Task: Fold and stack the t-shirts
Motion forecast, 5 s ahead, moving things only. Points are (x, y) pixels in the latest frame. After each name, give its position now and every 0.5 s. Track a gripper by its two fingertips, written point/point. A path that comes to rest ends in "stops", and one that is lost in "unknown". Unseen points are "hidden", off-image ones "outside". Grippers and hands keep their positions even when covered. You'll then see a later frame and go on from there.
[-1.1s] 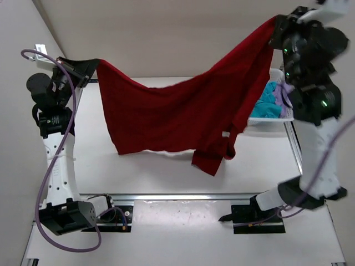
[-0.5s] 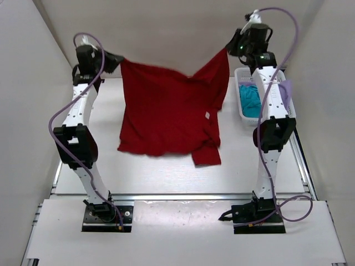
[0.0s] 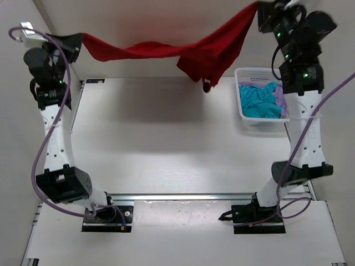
red t-shirt: (191, 53) (170, 108) (169, 120) (169, 117) (169, 111) (169, 109) (169, 109) (170, 111) (172, 122) (173, 130) (173, 132)
robot's left gripper: (81, 34)/(81, 34) (105, 125)/(105, 125) (104, 141)/(104, 141) (105, 132)/(105, 132) (105, 123)/(105, 123) (104, 123)/(105, 118) (108, 141)/(110, 136) (114, 135)/(114, 135) (109, 146)/(109, 146) (109, 160)/(109, 159) (128, 143)/(129, 143)
robot's right gripper: (254, 3)/(256, 3) (228, 139)/(229, 139) (226, 163)/(227, 163) (227, 125)/(228, 126) (222, 99)/(223, 99) (219, 94)/(224, 96) (225, 129)/(230, 131) (224, 130)/(225, 131) (231, 148)/(233, 149) (231, 163)/(234, 165) (216, 154)/(218, 154)

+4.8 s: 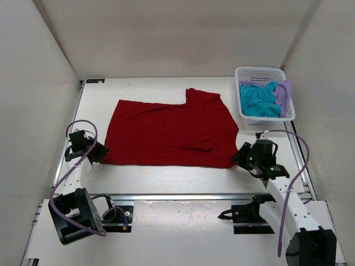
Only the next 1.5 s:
robot's left gripper: (106, 152)/(109, 149) (157, 149)/(158, 149) (160, 157)/(160, 156) (159, 157)/(160, 157)
robot's right gripper: (230, 158)/(234, 160) (206, 151)/(214, 153) (202, 149)/(204, 149) (192, 126)/(196, 127)

